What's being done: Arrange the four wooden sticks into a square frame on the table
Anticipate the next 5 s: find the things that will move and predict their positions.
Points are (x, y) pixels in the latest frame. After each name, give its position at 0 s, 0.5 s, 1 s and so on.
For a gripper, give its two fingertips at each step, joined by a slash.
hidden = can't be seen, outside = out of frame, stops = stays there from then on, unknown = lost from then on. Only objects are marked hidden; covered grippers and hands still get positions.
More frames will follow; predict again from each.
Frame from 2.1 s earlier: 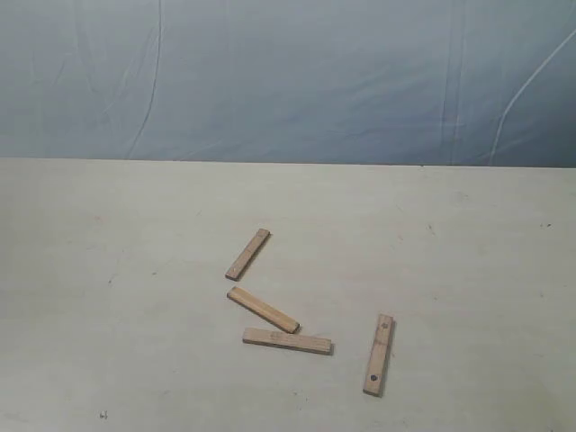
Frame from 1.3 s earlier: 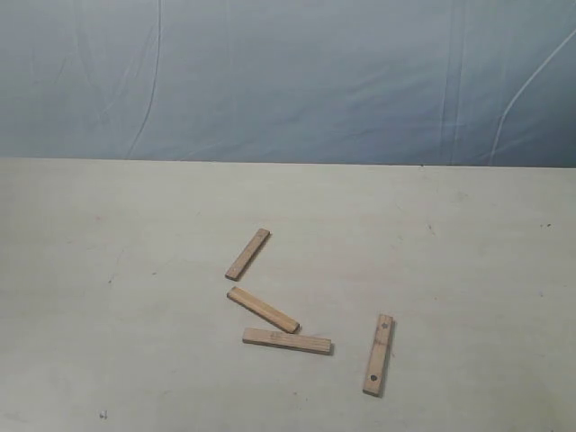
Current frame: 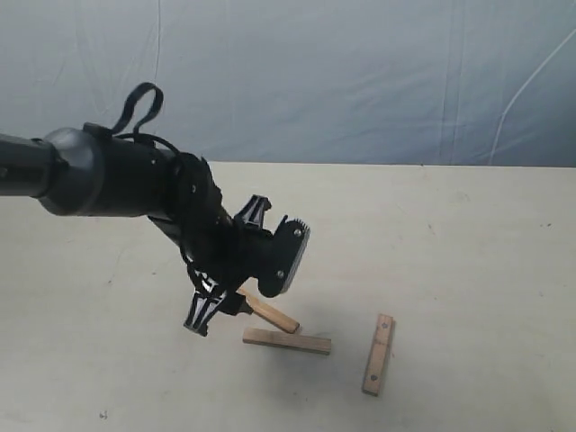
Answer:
thin wooden stick with dots: hidden hidden hidden hidden hidden hidden (241, 255) (213, 258) stops
yellowish wooden stick: (263, 310) (263, 310) (267, 304) (271, 298) (273, 291) (269, 281) (252, 276) (192, 288) stops
robot's left gripper: (269, 270)/(249, 313) (271, 281)/(251, 318) (261, 292)/(241, 324) (255, 304)/(247, 318) (267, 268)/(258, 282) (259, 263)/(249, 276) (245, 250)/(234, 261) (194, 267)/(177, 269) (214, 246)/(175, 255) (114, 206)/(114, 206) outside

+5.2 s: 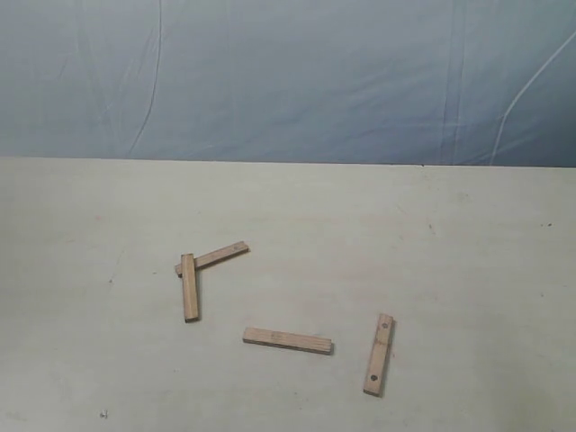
thin wooden stick with dots: (212, 258) (212, 258) (212, 258) (212, 258) (212, 258) (212, 258) (212, 258) (212, 258) (212, 258) (212, 255) (253, 235)
yellowish wooden stick: (190, 288) (190, 288) (190, 288) (190, 288) (190, 288) (190, 288) (190, 288) (190, 288) (190, 288) (190, 286) (251, 268)
plain wooden stick: (287, 341) (287, 341) (287, 341) (287, 341) (287, 341) (287, 341) (272, 315) (240, 268) (237, 269) (242, 267) (295, 237)
robot's right gripper: outside outside (452, 122)/(452, 122) (425, 125)/(425, 125) (307, 284)/(323, 267) (274, 349)/(290, 314) (282, 349)/(290, 334) (225, 255)/(242, 254) (223, 259)/(239, 258) (231, 266)/(247, 264) (270, 228)/(284, 220)

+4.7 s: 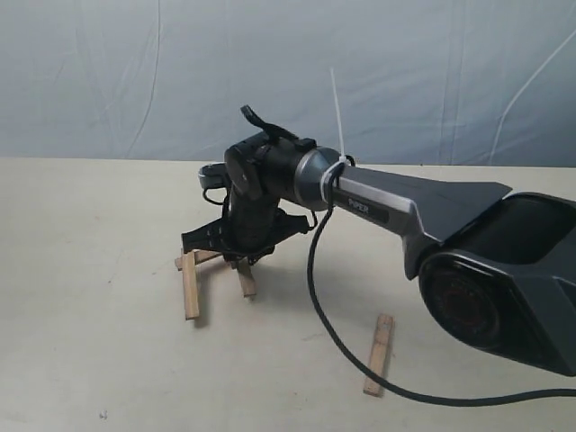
thin wooden stick with dots: (212, 253) (278, 245) (321, 313) (316, 311) (292, 238) (269, 261) (272, 271) stops
yellowish wooden stick: (190, 285) (286, 279) (348, 348) (338, 343) (285, 271) (245, 287) (244, 295) stops
plain wooden stick: (243, 266) (321, 240) (357, 293) (350, 295) (329, 247) (297, 281) stops
wooden stick with two dark dots: (379, 355) (379, 355) (379, 354) (368, 338) (316, 283) (268, 308) (272, 313) stops
robot's right gripper: (233, 263)/(248, 260) (321, 240)/(332, 230) (352, 308)/(358, 294) (347, 317)/(352, 303) (318, 250)/(333, 245) (288, 279)/(305, 280) (383, 245)/(383, 245) outside outside outside outside

